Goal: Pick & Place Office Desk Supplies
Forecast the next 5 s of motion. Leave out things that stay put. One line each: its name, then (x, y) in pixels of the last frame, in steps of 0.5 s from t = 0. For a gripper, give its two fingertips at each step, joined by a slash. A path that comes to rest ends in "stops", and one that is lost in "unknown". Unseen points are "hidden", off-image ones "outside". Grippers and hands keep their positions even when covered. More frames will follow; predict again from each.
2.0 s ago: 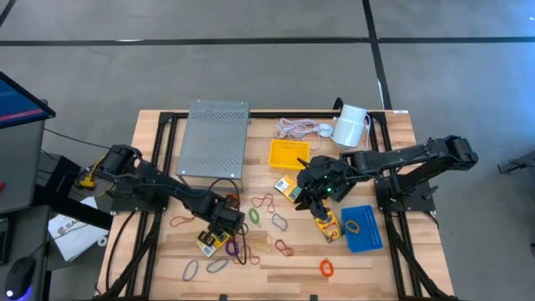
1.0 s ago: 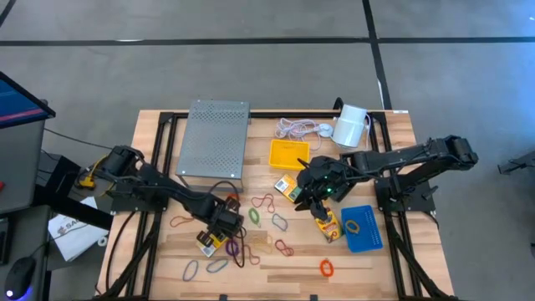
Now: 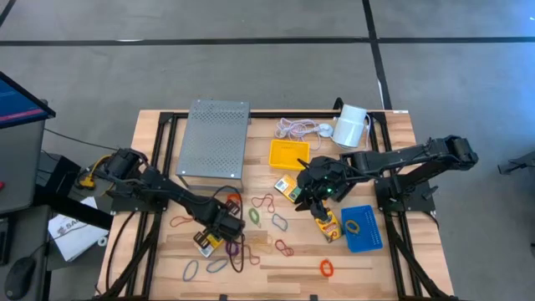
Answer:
yellow crayon box: (209, 241) (221, 227) (232, 214) (252, 198) (261, 177) (263, 163) (258, 162) (263, 158) (265, 157) stops
robot's left gripper: (221, 229)/(221, 229) (225, 226)/(225, 226) (227, 211)/(227, 211) (251, 182)/(251, 182) (256, 161)/(256, 161) (258, 148)/(258, 148) stops
robot's right gripper: (296, 210)/(295, 204) (295, 208)/(295, 202) (302, 196)/(301, 190) (309, 185)/(308, 179) (287, 178)/(288, 172) (270, 170)/(272, 162) (263, 167)/(266, 159) (266, 159)/(269, 151) (264, 157)/(267, 149) (264, 155)/(265, 154) (267, 157)/(267, 156)

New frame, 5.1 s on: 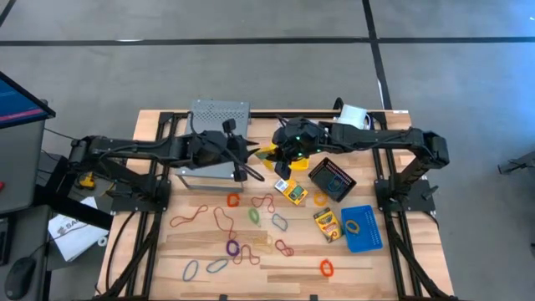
yellow crayon box: (268, 157) (283, 151) (289, 151) (290, 154) stops
robot's left gripper: (259, 143)/(260, 147) (248, 147)/(249, 157) (246, 162)/(246, 170) (247, 167)/(247, 174) stops
robot's right gripper: (268, 157)/(268, 156) (284, 150)/(284, 148) (293, 142)/(294, 141) (292, 147)/(292, 146) (291, 149)/(291, 148) (289, 151)/(290, 149) (291, 157)/(294, 148) (288, 155)/(290, 148) (293, 171)/(293, 165) (298, 187)/(298, 180) (310, 200)/(310, 193)

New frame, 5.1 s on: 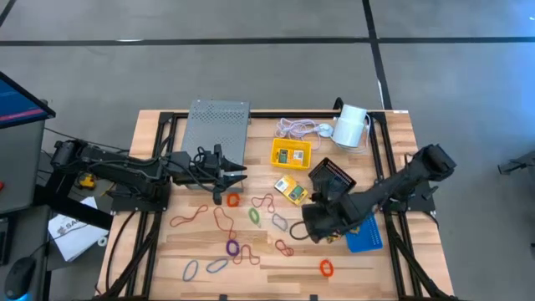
yellow crayon box: (291, 189) (291, 189) (291, 189) (291, 189) (291, 189) (291, 189) (291, 188) (291, 189) (294, 186) (303, 178) (312, 170)
robot's right gripper: (310, 204)/(310, 197) (307, 206)/(307, 201) (303, 207)/(302, 203) (301, 205)/(301, 201) (302, 202)/(301, 198) (301, 199)/(301, 195) (302, 199)/(301, 199) (301, 198)/(301, 198) (301, 190)/(301, 190) (302, 178)/(302, 178) (302, 165)/(302, 165)

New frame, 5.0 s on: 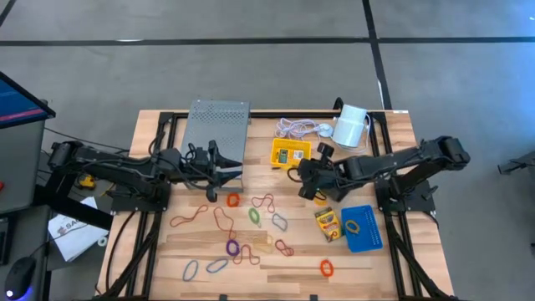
yellow crayon box: (312, 170) (306, 163) (299, 157) (295, 154) stops
robot's right gripper: (302, 165)/(302, 165) (299, 154)/(299, 154) (298, 147)/(298, 147) (297, 149)/(297, 149) (298, 169)/(298, 169) (311, 188)/(311, 187) (309, 195)/(309, 192) (307, 199)/(307, 195) (307, 206)/(308, 201) (310, 206)/(310, 202) (314, 207)/(315, 200)

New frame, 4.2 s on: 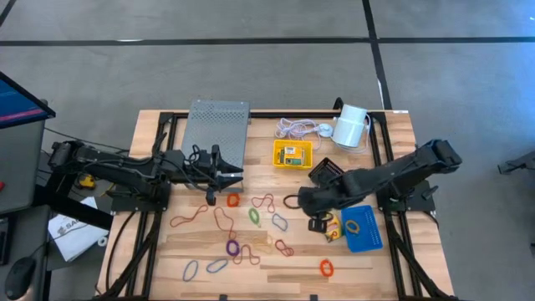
yellow hair tie: hidden hidden hidden hidden hidden hidden hidden hidden hidden (349, 208) (355, 221)
robot's right gripper: (307, 208)/(307, 204) (312, 206)/(312, 202) (317, 205)/(319, 199) (317, 205)/(318, 199) (316, 204)/(318, 199) (316, 204)/(317, 203) (312, 207)/(312, 206) (307, 210)/(307, 210) (325, 199)/(325, 199) (350, 214)/(350, 214) (356, 228)/(356, 228)

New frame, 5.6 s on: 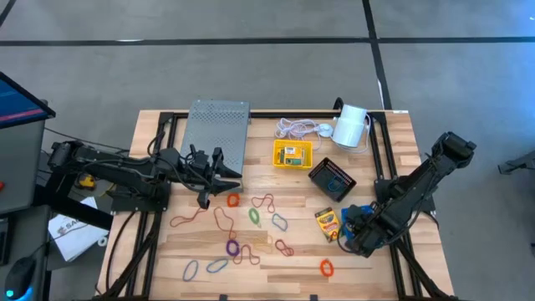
orange hair tie: (327, 268) (327, 268) (327, 268) (327, 268) (327, 268) hidden hidden hidden hidden (323, 233) (330, 217)
robot's left gripper: (242, 177)/(240, 184) (242, 177)/(241, 184) (242, 177)/(241, 185) (243, 175)/(241, 183) (243, 176)/(241, 183) (243, 174)/(242, 181) (243, 174)/(242, 181) (243, 176)/(242, 183) (243, 176)/(241, 183) (233, 172)/(231, 179) (243, 164)/(243, 171)
robot's right gripper: (357, 230)/(357, 230) (357, 230)/(359, 226) (354, 231)/(359, 224) (326, 247)/(327, 242) (330, 255)/(330, 250) (327, 265)/(327, 260) (324, 261)/(325, 257) (322, 257)/(322, 256) (318, 251)/(318, 251) (322, 219)/(322, 219) (348, 213)/(348, 213)

